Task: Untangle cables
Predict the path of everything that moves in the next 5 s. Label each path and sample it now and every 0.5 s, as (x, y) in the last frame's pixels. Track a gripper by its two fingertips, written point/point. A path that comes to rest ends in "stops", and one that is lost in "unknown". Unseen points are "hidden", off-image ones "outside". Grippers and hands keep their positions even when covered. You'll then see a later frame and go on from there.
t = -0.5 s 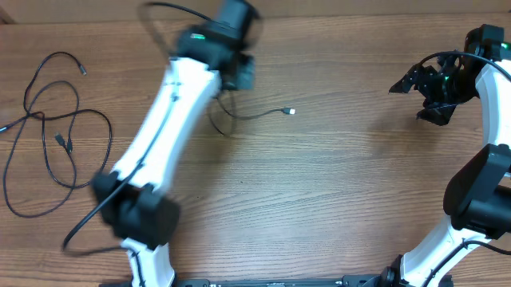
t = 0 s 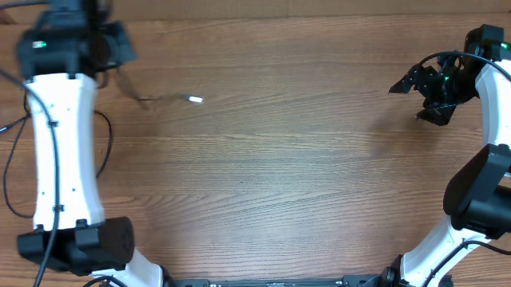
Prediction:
thin black USB cable: (141, 88) (124, 98) (107, 108) stops
robot's left gripper: (107, 52)/(108, 52) outside/(5, 53) (35, 75)/(61, 58) (141, 65)/(175, 59) (123, 71)/(173, 63) stops
robot's right gripper: (392, 92)/(416, 114) (392, 92)/(416, 114) (364, 85)/(391, 103) (371, 79)/(414, 90) (412, 107)/(467, 116) (412, 91)/(467, 100) (421, 83)/(482, 81) (386, 141)/(435, 135) (373, 155)/(417, 150) (363, 162)/(404, 157) (363, 162)/(404, 157)

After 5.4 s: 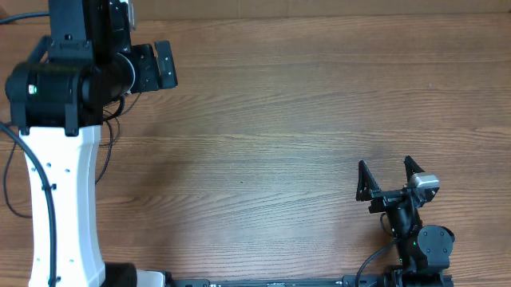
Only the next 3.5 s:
robot's left gripper: (121, 70)/(171, 62) (113, 66)/(168, 69) (134, 137)/(181, 142) (145, 162)/(189, 169) stops

